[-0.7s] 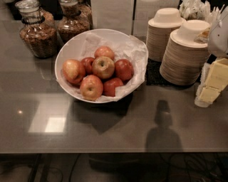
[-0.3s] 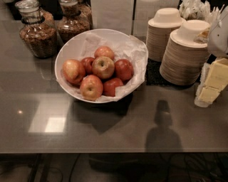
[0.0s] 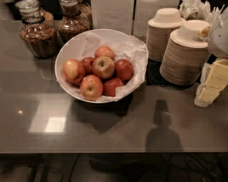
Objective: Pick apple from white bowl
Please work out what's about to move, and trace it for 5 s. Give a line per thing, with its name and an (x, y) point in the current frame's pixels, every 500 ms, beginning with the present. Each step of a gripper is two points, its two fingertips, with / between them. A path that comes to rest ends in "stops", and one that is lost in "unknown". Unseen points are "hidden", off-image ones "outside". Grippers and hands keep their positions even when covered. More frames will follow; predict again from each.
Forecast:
robot gripper: (194, 38)/(200, 105) (159, 40)/(173, 110) (135, 35)/(156, 108) (123, 28)/(148, 103) (122, 25)/(147, 102) (113, 21)/(136, 90) (108, 23)/(126, 83) (109, 30)/(123, 86) (108, 32)/(120, 87) (104, 30)/(120, 85) (105, 30)/(120, 83)

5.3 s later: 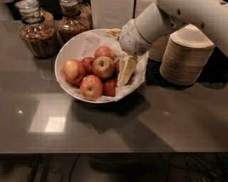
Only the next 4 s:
red-green apple: (103, 68) (103, 68) (103, 68) (103, 67) (102, 67) (102, 66) (102, 66) (99, 49) (99, 46)
robot gripper: (105, 32)/(120, 85) (100, 36)/(117, 88) (93, 40)/(112, 91) (92, 49)/(109, 88) (92, 58)/(103, 84) (91, 58)/(100, 81) (91, 58)/(99, 80) (85, 39)/(97, 66) (84, 36)/(98, 64)

